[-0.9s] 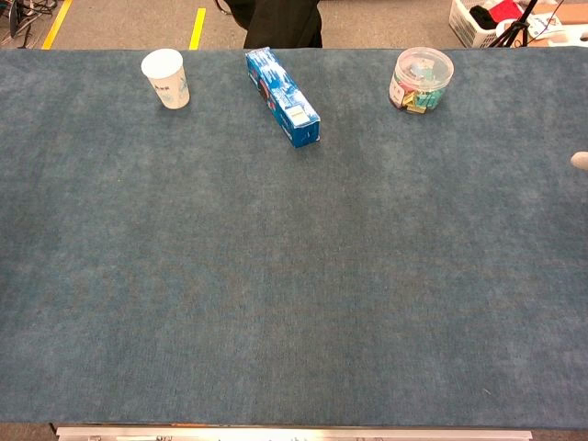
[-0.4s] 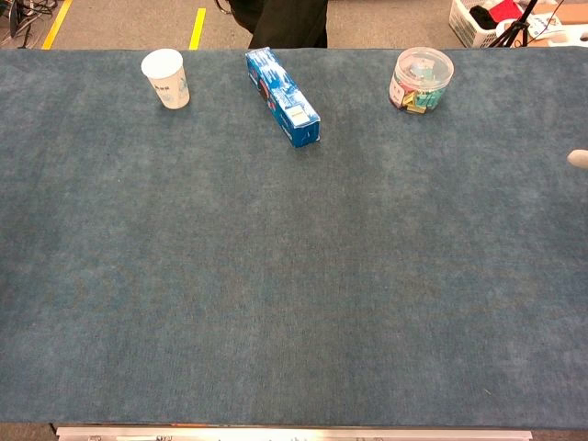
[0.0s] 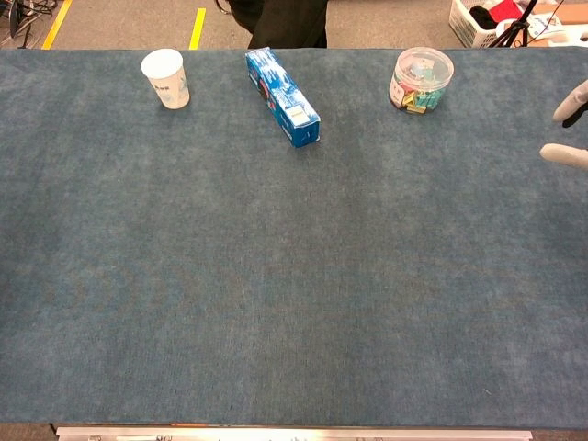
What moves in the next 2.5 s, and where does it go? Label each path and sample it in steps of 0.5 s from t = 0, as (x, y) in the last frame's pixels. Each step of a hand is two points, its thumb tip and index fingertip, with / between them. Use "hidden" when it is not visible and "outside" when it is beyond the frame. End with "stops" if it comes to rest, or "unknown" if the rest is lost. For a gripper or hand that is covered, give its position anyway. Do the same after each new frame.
right robot hand: (544, 152)/(557, 118) (451, 144)/(466, 141) (356, 119)/(401, 147) (330, 124)/(373, 188) (324, 111)/(362, 187) (328, 98)/(358, 187)

